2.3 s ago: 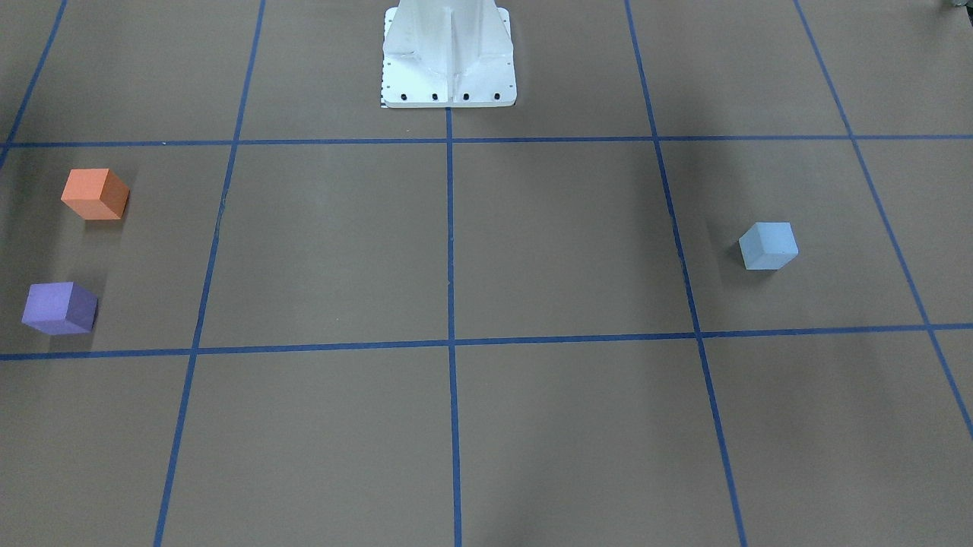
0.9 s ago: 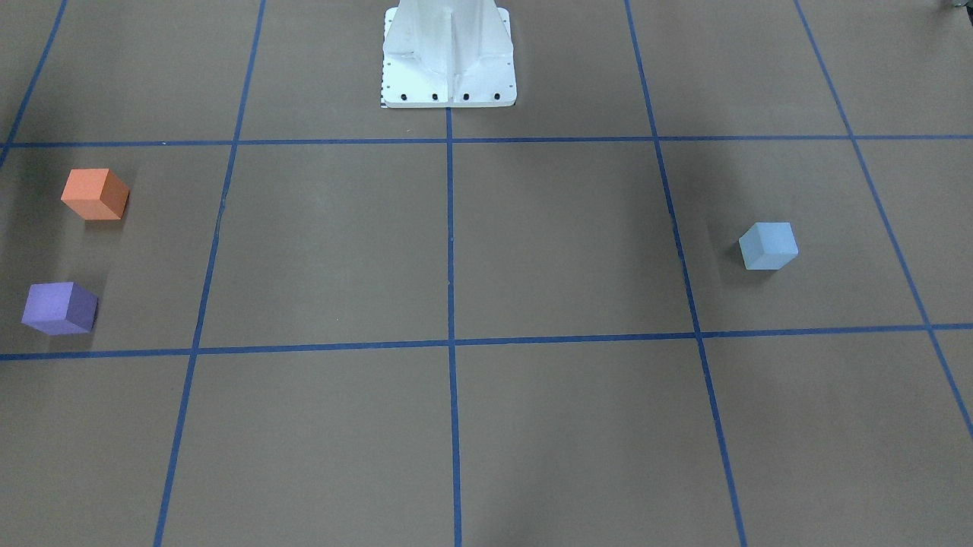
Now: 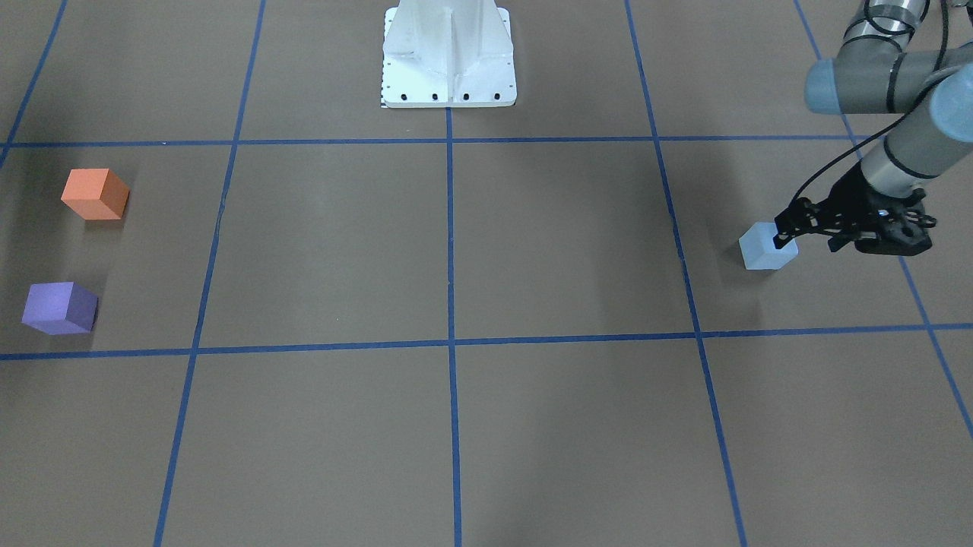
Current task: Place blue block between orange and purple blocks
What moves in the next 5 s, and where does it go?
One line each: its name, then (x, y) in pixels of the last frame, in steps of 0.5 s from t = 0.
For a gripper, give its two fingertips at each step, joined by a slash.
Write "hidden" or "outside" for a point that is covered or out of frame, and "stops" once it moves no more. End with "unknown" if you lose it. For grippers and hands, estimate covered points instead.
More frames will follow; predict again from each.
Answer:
light blue block: (768, 246) (768, 246) (762, 247) (748, 250) (637, 248) (498, 244) (471, 240) (457, 237) stops
robot's left gripper: (832, 249)/(781, 245) (807, 249)/(757, 247) (792, 247)/(743, 244) (755, 250)/(724, 248) (649, 243)/(618, 243) (508, 234)/(478, 236) (469, 232)/(434, 234) (483, 236)/(429, 237) (618, 242)/(556, 237) (874, 260)/(802, 244) outside
robot's right gripper: outside outside outside outside outside outside outside outside (36, 213)/outside (251, 210)/(188, 222) (411, 191)/(350, 197)

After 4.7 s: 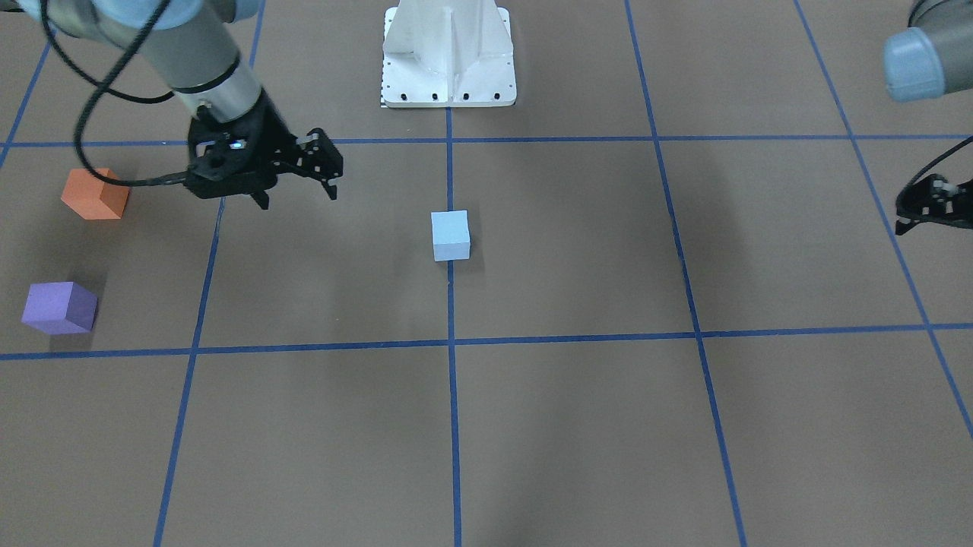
light blue block: (450, 236) (450, 236) (450, 236) (448, 236) (409, 235) (369, 234) (309, 234) (213, 235) (116, 235) (92, 241) (73, 248)
robot's left gripper: (966, 251)/(894, 232) outside outside outside outside outside stops
robot's right gripper: (329, 198)/(266, 208) (456, 197)/(397, 201) (481, 217)/(428, 221) (478, 228)/(427, 232) (475, 235)/(433, 239) (437, 229)/(404, 233) (312, 233)/(273, 238) (189, 234)/(150, 237) (112, 234)/(76, 238) (84, 243)/(51, 246) (92, 245)/(44, 249)

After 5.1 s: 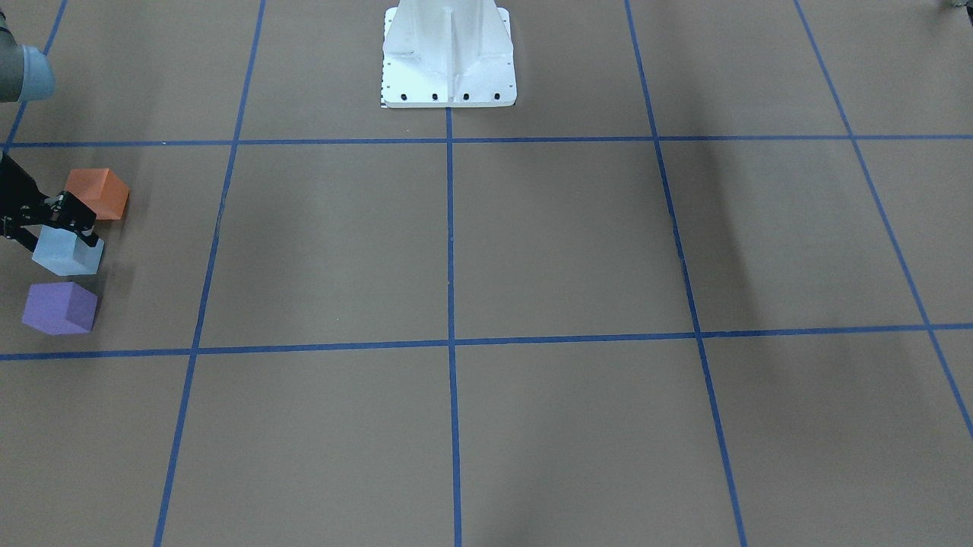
robot's right gripper: (94, 243)/(40, 248) (33, 238)/outside outside outside outside outside stops

